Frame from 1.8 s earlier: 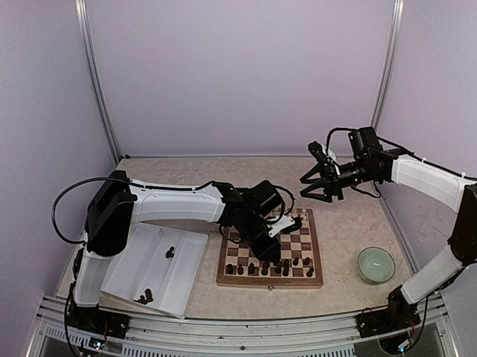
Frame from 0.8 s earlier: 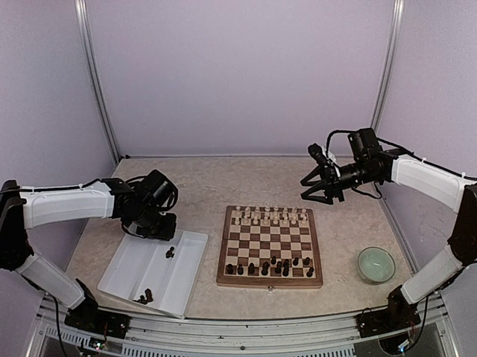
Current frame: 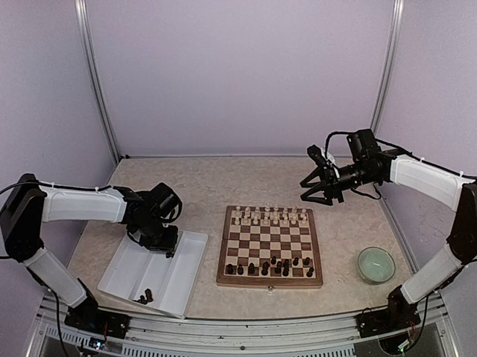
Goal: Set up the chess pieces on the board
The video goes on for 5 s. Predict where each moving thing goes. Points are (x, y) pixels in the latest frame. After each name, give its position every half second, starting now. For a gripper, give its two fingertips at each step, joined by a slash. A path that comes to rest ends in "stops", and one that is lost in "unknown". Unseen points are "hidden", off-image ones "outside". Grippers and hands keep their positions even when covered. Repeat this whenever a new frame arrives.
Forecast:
black pawn: (171, 250) hidden hidden (221, 219) (232, 225) (238, 229) (246, 235) (259, 245) (261, 256) (265, 262) (265, 262)
robot's left gripper: (167, 248)/(173, 249) (170, 252)/(173, 252) (174, 232)/(178, 233) (216, 224)/(219, 227) (230, 226)/(233, 228) (229, 225)/(234, 229) (196, 194)/(208, 202) (175, 198)/(187, 205) stops
robot's right gripper: (302, 197)/(302, 185) (302, 197)/(302, 185) (291, 199)/(290, 189) (247, 216)/(244, 211) (234, 221)/(231, 218) (232, 223)/(232, 222) (251, 234)/(251, 232) (257, 245)/(257, 243) (262, 254)/(262, 252) (264, 260)/(263, 258) (264, 263)/(263, 257)

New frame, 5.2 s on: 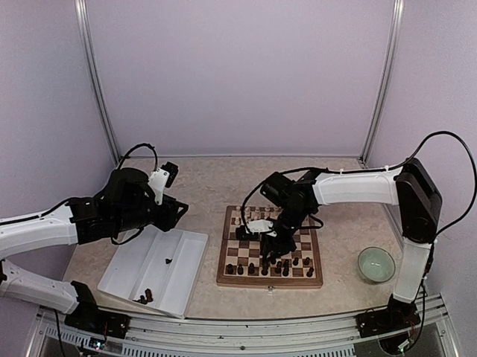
white divided tray: (154, 268) (154, 268) (154, 268) (154, 268) (155, 266) (162, 259) (166, 254) stops
black pawn: (168, 261) (168, 261) (168, 261) (168, 261) (169, 258) (172, 242) (176, 231) (178, 230) stops
black knight: (149, 295) (149, 295) (149, 295) (149, 295) (151, 294) (165, 285) (173, 279) stops
robot's left gripper: (175, 201)/(187, 207) (161, 232)/(172, 234) (157, 238)/(167, 240) (164, 253)/(173, 256) (179, 240)/(188, 243) (178, 219)/(187, 219) (164, 228)/(175, 230) (168, 225)/(175, 227) (173, 224)/(181, 224) stops
robot's right gripper: (264, 262)/(262, 255) (263, 238)/(262, 230) (279, 219)/(279, 211) (280, 217)/(280, 208) (280, 217)/(280, 208) (280, 218)/(279, 209) (279, 221)/(278, 212) (279, 221)/(278, 212) (279, 222)/(278, 213) (279, 224)/(278, 215) (278, 226)/(277, 217)

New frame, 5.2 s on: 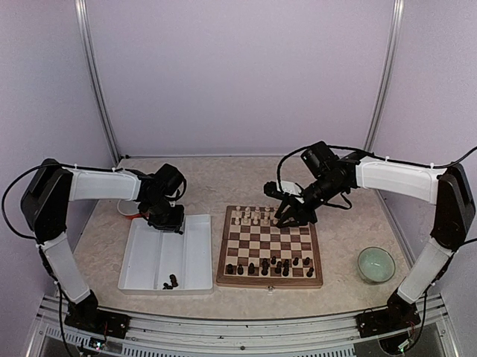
black pawn: (180, 232) (180, 230) (177, 226) (186, 223) (200, 221) (206, 220) (209, 220) (210, 221) (219, 221) (247, 241) (252, 252)
robot's left gripper: (173, 228)/(179, 228) (176, 229)/(180, 229) (173, 229)/(175, 229) (179, 224)/(180, 223) (195, 222)/(197, 221) (204, 220)/(206, 219) (206, 219)/(208, 218) (205, 220)/(207, 220) (196, 209)/(202, 208) (164, 197)/(171, 198) (156, 202)/(163, 203)
robot's right gripper: (278, 226)/(277, 217) (278, 226)/(277, 217) (275, 223)/(274, 215) (239, 215)/(239, 206) (213, 220)/(214, 213) (210, 220)/(211, 215) (210, 221)/(210, 216) (211, 223)/(211, 221) (223, 222)/(223, 220) (253, 241)/(253, 239) (256, 258)/(255, 255)

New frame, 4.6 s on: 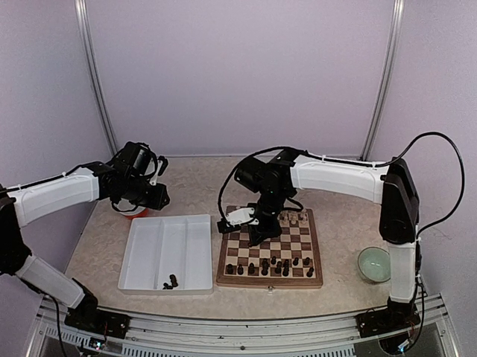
black pawn: (250, 244) (252, 254) (252, 260) stops
black knight: (174, 280) (174, 280) (174, 280) (174, 280) (174, 280) (174, 280) (174, 280) (175, 279) (176, 264) (201, 238) (249, 223)
robot's left gripper: (161, 200)/(168, 201) (156, 202)/(163, 203) (155, 202)/(163, 203) (155, 202)/(163, 203) (161, 209)/(169, 210) (158, 262)/(169, 263) (169, 276)/(180, 276) (178, 275)/(182, 275) (174, 255)/(176, 255) (196, 222)/(198, 223) (253, 212)/(255, 213)
robot's right gripper: (254, 244)/(253, 242) (256, 258)/(255, 256) (256, 260)/(256, 258) (258, 265)/(255, 259) (260, 253)/(258, 247) (292, 177)/(301, 157) (306, 162)/(322, 146) (305, 165)/(319, 148) (303, 167)/(316, 151) (288, 182)/(291, 168) (283, 209)/(279, 194)

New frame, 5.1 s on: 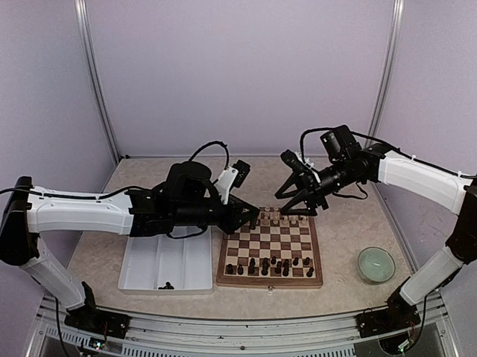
black knight: (253, 222) (263, 208) (267, 202) (269, 204) (273, 201) (274, 204) (276, 211) (289, 241) (302, 261) (303, 266) hidden
robot's left gripper: (256, 211)/(258, 212) (267, 190)/(269, 191) (269, 189)/(270, 190) (270, 185)/(278, 188) (266, 196)/(273, 201) (268, 203)/(275, 207) (273, 203)/(275, 204) (294, 235)/(295, 237) (309, 259)/(310, 261) (303, 261)/(305, 264) (301, 267)/(302, 269)
robot's right gripper: (281, 212)/(277, 197) (269, 215)/(266, 206) (266, 214)/(263, 209) (266, 214)/(265, 211) (272, 212)/(271, 209) (271, 217)/(270, 213) (276, 221)/(273, 210) (318, 208)/(321, 195) (318, 203)/(323, 189) stops

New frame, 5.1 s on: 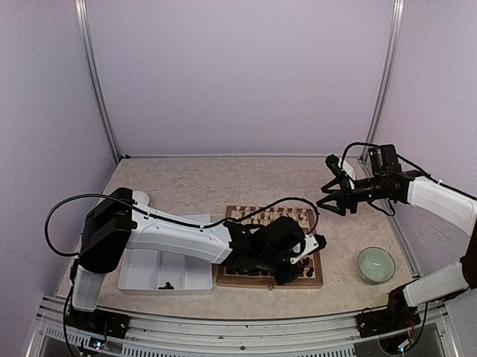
robot's left gripper: (300, 267)/(301, 270) (302, 267)/(304, 271) (300, 267)/(302, 271) (300, 267)/(302, 272) (293, 218)/(300, 228) (213, 214)/(222, 219) (209, 207)/(219, 211) stops
robot's right gripper: (318, 203)/(323, 190) (318, 204)/(323, 190) (318, 204)/(323, 190) (318, 204)/(323, 190) (319, 204)/(322, 192) (294, 250)/(291, 237) (288, 267)/(285, 256) (287, 273)/(284, 265) (286, 271)/(285, 267) (288, 270)/(287, 267) (292, 273)/(289, 264)

